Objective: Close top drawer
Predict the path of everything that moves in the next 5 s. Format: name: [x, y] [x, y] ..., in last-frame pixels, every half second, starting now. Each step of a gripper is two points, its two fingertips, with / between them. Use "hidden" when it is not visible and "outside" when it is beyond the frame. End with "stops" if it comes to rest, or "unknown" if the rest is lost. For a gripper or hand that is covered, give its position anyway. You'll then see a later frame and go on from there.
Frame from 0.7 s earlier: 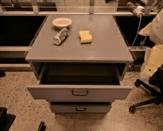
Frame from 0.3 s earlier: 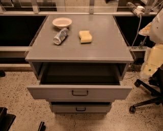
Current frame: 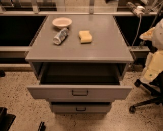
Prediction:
grey drawer with black handle: [80, 83] [80, 83] [80, 83] [80, 83] [80, 83] [80, 83] [80, 82] [80, 80] [80, 77] [80, 75] [80, 74]
white robot gripper with yellow fingers: [140, 37]/[144, 81] [130, 65]/[132, 102] [124, 79]/[124, 104] [120, 85]/[119, 97] [118, 90]/[118, 92] [118, 92]/[118, 94] [118, 92]/[118, 94] [117, 89]/[117, 91] [116, 83]/[115, 85] [114, 78]/[114, 80] [114, 77]/[113, 79]

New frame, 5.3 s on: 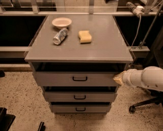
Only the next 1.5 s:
white robot gripper with yellow fingers: [114, 77]/[114, 79] [116, 74]/[115, 76] [122, 69]/[118, 76] [127, 67]/[120, 78]

